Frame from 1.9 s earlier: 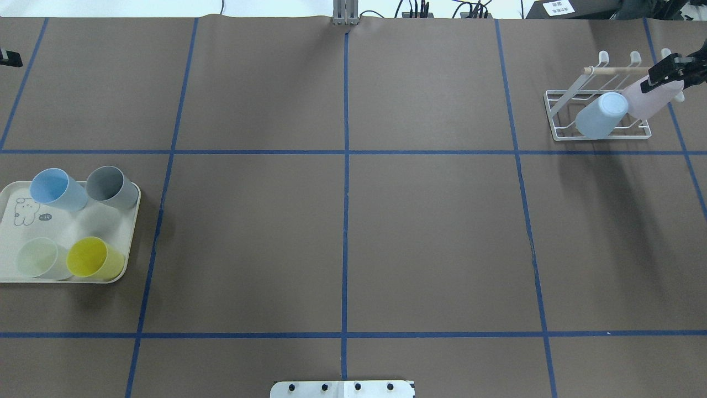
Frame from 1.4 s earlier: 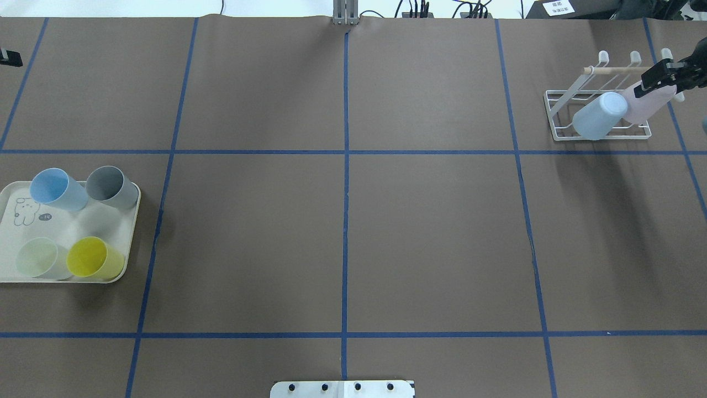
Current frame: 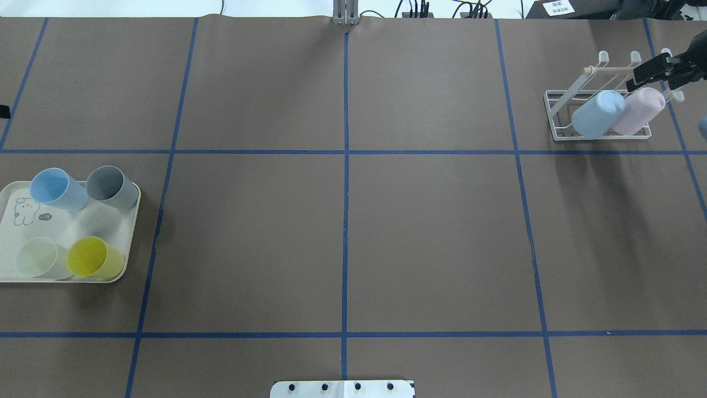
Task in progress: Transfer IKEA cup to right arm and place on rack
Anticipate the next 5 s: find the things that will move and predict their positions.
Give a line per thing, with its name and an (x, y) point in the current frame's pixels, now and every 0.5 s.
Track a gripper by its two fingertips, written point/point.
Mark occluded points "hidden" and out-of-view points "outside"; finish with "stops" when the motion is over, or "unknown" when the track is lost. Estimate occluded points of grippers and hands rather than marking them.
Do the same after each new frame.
light blue cup: (59, 190) (59, 190) (59, 190) (59, 190) (60, 190) (49, 171) (27, 136) (88, 129) (201, 140) (288, 171) (331, 194)
robot's left gripper: outside/(8, 114) outside/(15, 167) outside/(33, 186) (16, 189)/(44, 190) (32, 194)/(55, 195) (37, 185)/(39, 185) outside (61, 119)/(62, 118) (182, 152)/(183, 151) (289, 189)/(290, 188) (323, 217)/(323, 216)
robot's right gripper: (628, 88)/(667, 86) (629, 88)/(667, 86) (628, 89)/(666, 87) (637, 88)/(675, 87) (648, 92)/(690, 93) (622, 108)/(664, 111) (595, 117)/(638, 121) (543, 123)/(583, 134) (493, 136)/(526, 154) (478, 145)/(500, 169) (474, 156)/(486, 182)

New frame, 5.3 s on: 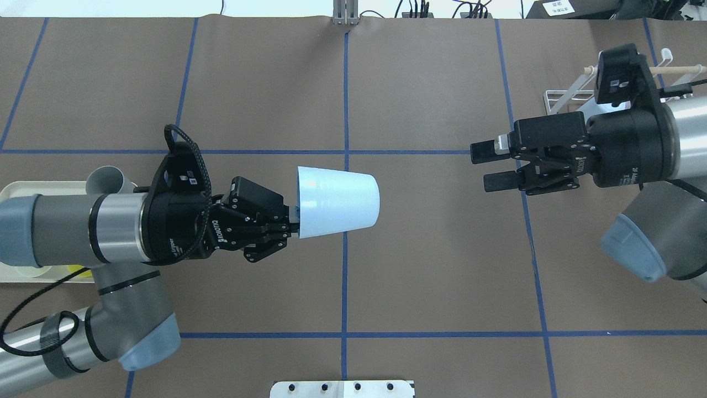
light blue cup: (337, 202) (337, 199) (339, 191) (348, 193) (358, 201) (368, 209) (368, 209) (368, 209) (392, 188) (422, 161) (453, 134)
robot's left gripper: (331, 226)/(331, 225) (334, 216)/(333, 215) (335, 208)/(335, 207) (345, 215)/(345, 213) (355, 226)/(354, 225) (363, 229)/(363, 228) (364, 228)/(364, 227) (364, 229)/(363, 227) (364, 229)/(362, 225) (343, 229)/(323, 183) (273, 172)/(252, 124)
robot's right gripper: (448, 154)/(460, 185) (402, 164)/(409, 203) (396, 168)/(394, 212) (392, 170)/(390, 215) (386, 165)/(384, 210) (380, 170)/(379, 215) (378, 174)/(377, 218) (375, 175)/(375, 216) (372, 179)/(372, 214) (379, 175)/(379, 208) (440, 127)/(440, 152)

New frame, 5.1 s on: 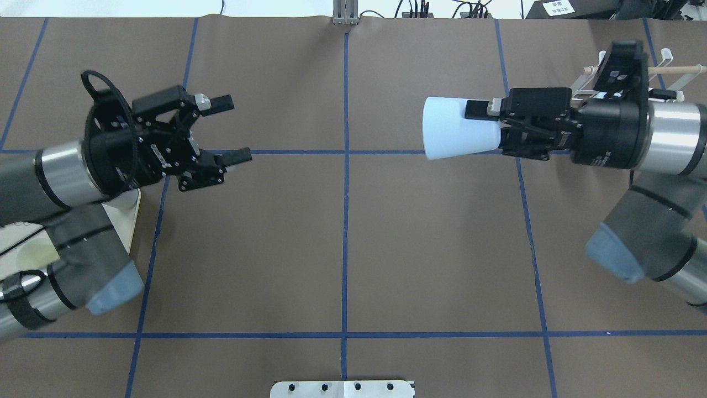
light blue cup: (461, 127) (578, 60) (657, 35) (702, 70) (704, 79) (702, 86) (697, 90) (692, 93) (689, 96) (687, 101) (680, 106)
robot's left gripper: (252, 150)/(235, 102) (168, 82)/(175, 40) (116, 56)/(141, 29) (57, 41)/(97, 33) (40, 40)/(82, 36) stops
robot's right gripper: (464, 111)/(465, 133) (579, 44)/(591, 59) (679, 27)/(704, 31) outside outside outside (698, 84)/outside (688, 87)/outside (686, 90)/outside (680, 96)/outside (671, 97)/(700, 93)

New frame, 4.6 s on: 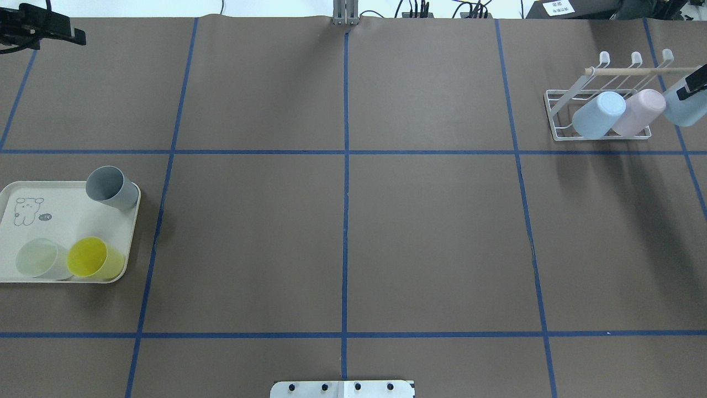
light blue cup: (687, 102) (679, 106) (671, 111) stops
white cup: (43, 260) (43, 260) (43, 260) (43, 260) (43, 260) (43, 260) (43, 260) (43, 260) (43, 260) (34, 255) (7, 238)
robot's left gripper: (40, 43)/(82, 39) (40, 43)/(82, 39) (33, 48)/(76, 45) outside/(43, 96) outside/(16, 176) (3, 220)/(48, 223) outside/(36, 247) outside/(39, 257) (8, 258)/(36, 260) (15, 256)/(16, 256) outside
robot's right gripper: (679, 96)/(706, 92) (670, 97)/(700, 93) (666, 94)/(703, 89) (666, 90)/(703, 87) (672, 94)/outside (671, 96)/outside (668, 99)/(706, 99) (667, 100)/(706, 99) (667, 100)/(705, 100) (665, 98)/(703, 97) (661, 96)/(699, 96)

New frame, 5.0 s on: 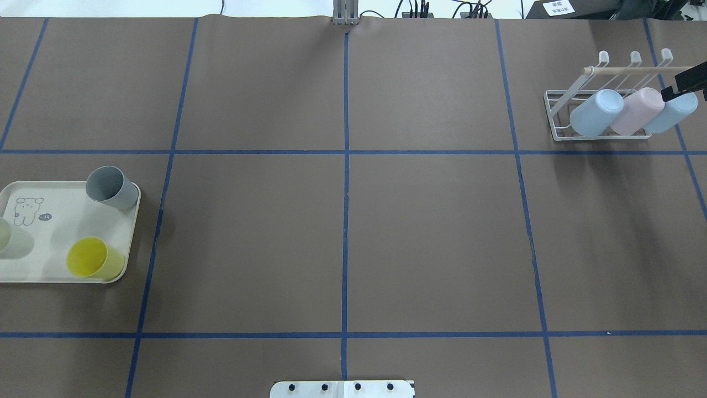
white cup: (6, 239) (72, 178) (174, 144) (273, 133) (298, 117) (303, 125) (308, 155) (309, 165) (309, 168) stops
robot's left gripper: outside (35, 187)/(36, 187) (150, 148)/(151, 147) (251, 150)/(252, 149) (279, 138)/(279, 137) (287, 154)/(287, 152) (294, 185)/(294, 183) (299, 195)/(299, 193) (300, 198)/(300, 196) stops
robot's right gripper: (661, 96)/(699, 96) (617, 104)/(656, 109) (545, 100)/(585, 114) (457, 109)/(488, 139) (405, 152)/(419, 189) (390, 153)/(393, 196) (371, 137)/(371, 187) (355, 148)/(356, 198) (339, 147)/(340, 199) (335, 146)/(336, 198) (334, 145)/(335, 196)

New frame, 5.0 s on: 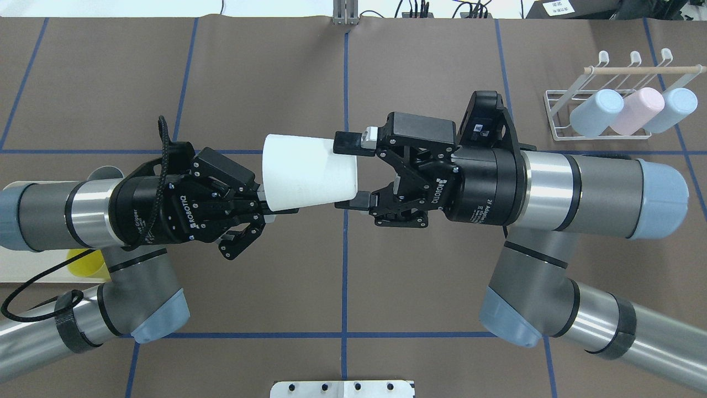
white cup: (308, 172) (308, 172) (308, 176) (321, 171) (364, 150) (433, 120) (505, 78) (558, 30) (593, 9) (613, 16) (614, 20)
robot's left gripper: (300, 202)/(300, 200) (300, 202)/(299, 200) (299, 205)/(299, 201) (273, 204)/(260, 160) (178, 148)/(163, 97) (93, 101)/(106, 68) (51, 83)/(77, 62) (18, 72)/(55, 60) (12, 79)/(52, 67) stops
robot's right gripper: (334, 145)/(335, 196) (332, 145)/(333, 195) (324, 154)/(326, 190) (333, 151)/(334, 188) (390, 129)/(388, 161) (446, 110)/(446, 135) (509, 71)/(522, 87) (556, 19)/(581, 27) outside (608, 5)/(633, 5) (606, 11)/(631, 9)

